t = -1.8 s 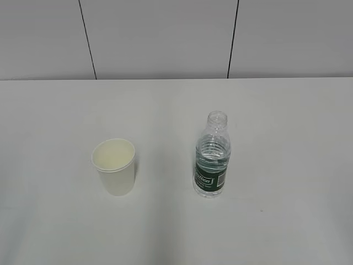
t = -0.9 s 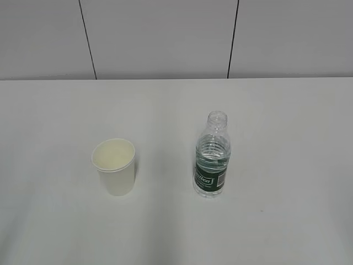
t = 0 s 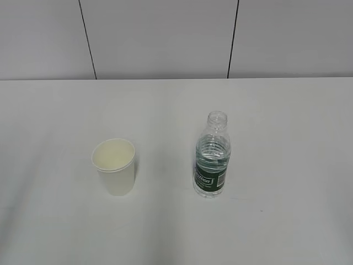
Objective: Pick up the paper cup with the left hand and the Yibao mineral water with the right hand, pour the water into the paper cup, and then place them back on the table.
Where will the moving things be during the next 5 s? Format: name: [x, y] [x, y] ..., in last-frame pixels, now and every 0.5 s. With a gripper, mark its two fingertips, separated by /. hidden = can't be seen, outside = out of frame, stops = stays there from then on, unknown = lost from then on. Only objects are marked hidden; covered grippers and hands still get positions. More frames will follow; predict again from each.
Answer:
robot's left gripper: outside outside outside/[15, 125] [13, 131]/[45, 149] [40, 161]/[66, 178] [64, 178]/[85, 195] [81, 168]/[106, 186] [97, 165]/[120, 181] [108, 161]/[129, 178] [114, 157]/[135, 174] [116, 158]/[133, 173]

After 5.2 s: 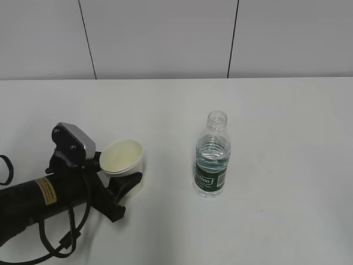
robot's left gripper: [121, 162]/[137, 177] [121, 158]/[134, 172] [126, 149]/[133, 166] [129, 161]/[133, 180] stops
robot's right gripper: outside outside outside outside outside outside outside outside outside [292, 135]/[317, 121] [250, 156]/[266, 140]

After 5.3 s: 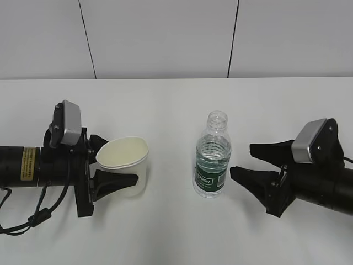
white paper cup: [124, 166] [132, 166] [139, 165] [141, 165] [140, 160] [139, 157] [141, 156] [145, 162] [147, 161] [151, 164] [157, 168]
clear water bottle with green label: [212, 157] [212, 157] [211, 157] [211, 156] [211, 156] [212, 154] [214, 151] [210, 133] [203, 120] [197, 112] [195, 113]
robot's left gripper: [130, 158]/[134, 177] [129, 155]/[134, 174] [144, 157]/[150, 177] [145, 156]/[150, 177] [144, 153]/[150, 172] [142, 149]/[150, 167] [145, 147]/[151, 164] [150, 154]/[156, 172] [150, 157]/[156, 174] [153, 157]/[159, 174] [163, 161]/[169, 179]
robot's right gripper: [236, 169]/[251, 151] [226, 170]/[242, 147] [209, 175]/[225, 152] [199, 175]/[214, 153] [200, 171]/[213, 153] [201, 168]/[214, 151] [203, 164]/[216, 149] [201, 153]/[213, 138] [194, 130]/[206, 113] [190, 128]/[199, 108] [190, 129]/[197, 106]

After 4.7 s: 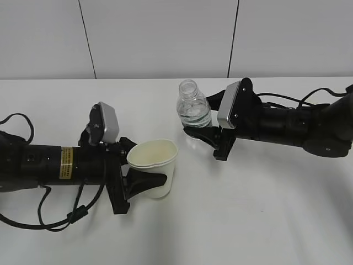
white paper cup: [153, 167] [160, 169] [165, 170] [170, 170] [172, 168] [172, 168] [173, 170] [173, 172] stops
robot's left gripper: [157, 160]/[163, 178] [163, 161]/[169, 180] [166, 163]/[171, 181] [176, 164]/[181, 183] [176, 161]/[181, 180] [176, 161]/[181, 180] [176, 162]/[181, 181] [177, 164]/[182, 184] stops
robot's right gripper: [189, 126]/[197, 105] [191, 129]/[197, 106] [192, 130]/[196, 106] [194, 126]/[197, 102] [194, 124]/[196, 100] [193, 121]/[195, 97] [193, 118]/[195, 95] [193, 117]/[194, 93] [193, 115]/[194, 92] [193, 114]/[193, 91] [193, 113]/[192, 91]

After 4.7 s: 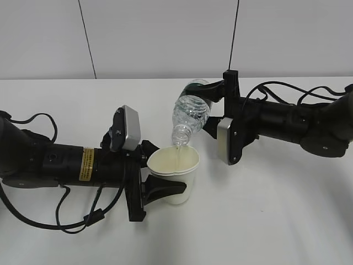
white paper cup: [174, 173] [174, 173] [174, 174] [174, 174] [174, 174] [174, 174] [173, 173] [173, 170] [165, 157] [152, 145] [143, 140]
clear water bottle with green label: [192, 110] [193, 109] [193, 108] [193, 108] [193, 107] [194, 106] [194, 103] [195, 102] [199, 95] [202, 101] [201, 114]
robot's left gripper: [178, 166]/[182, 186] [178, 166]/[182, 186] [178, 166]/[182, 186] [178, 166]/[182, 186] [178, 166]/[182, 187] [178, 167]/[182, 187] [178, 167]/[182, 188] [177, 161]/[182, 181] [175, 157]/[181, 176] [153, 135]/[161, 150] [146, 136]/[155, 150]
robot's right gripper: [193, 113]/[192, 91] [194, 110]/[194, 88] [194, 108]/[194, 87] [194, 107]/[194, 86] [195, 105]/[195, 84] [196, 104]/[195, 83] [196, 103]/[195, 82] [195, 105]/[198, 82] [192, 110]/[203, 88] [192, 113]/[205, 101] [192, 129]/[204, 117]

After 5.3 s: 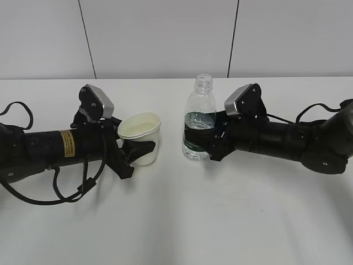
clear water bottle with green label: [200, 119] [198, 123] stops
robot's left gripper: [142, 132]/[152, 145] [139, 135]/[150, 148] [135, 135]/[149, 151] [130, 140]/[144, 157] [118, 141]/[131, 157] [92, 139]/[107, 151] [80, 121]/[96, 130] [84, 114]/[99, 125] [66, 107]/[82, 117] [46, 91]/[63, 101] [21, 45]/[38, 56]
robot's right gripper: [190, 133]/[202, 121] [189, 136]/[201, 125] [186, 143]/[201, 126] [194, 149]/[209, 131] [207, 151]/[223, 132] [221, 163]/[238, 144] [240, 154]/[259, 139] [256, 153]/[277, 141] [259, 141]/[282, 134] [269, 100]/[295, 91] [300, 83]/[330, 71]

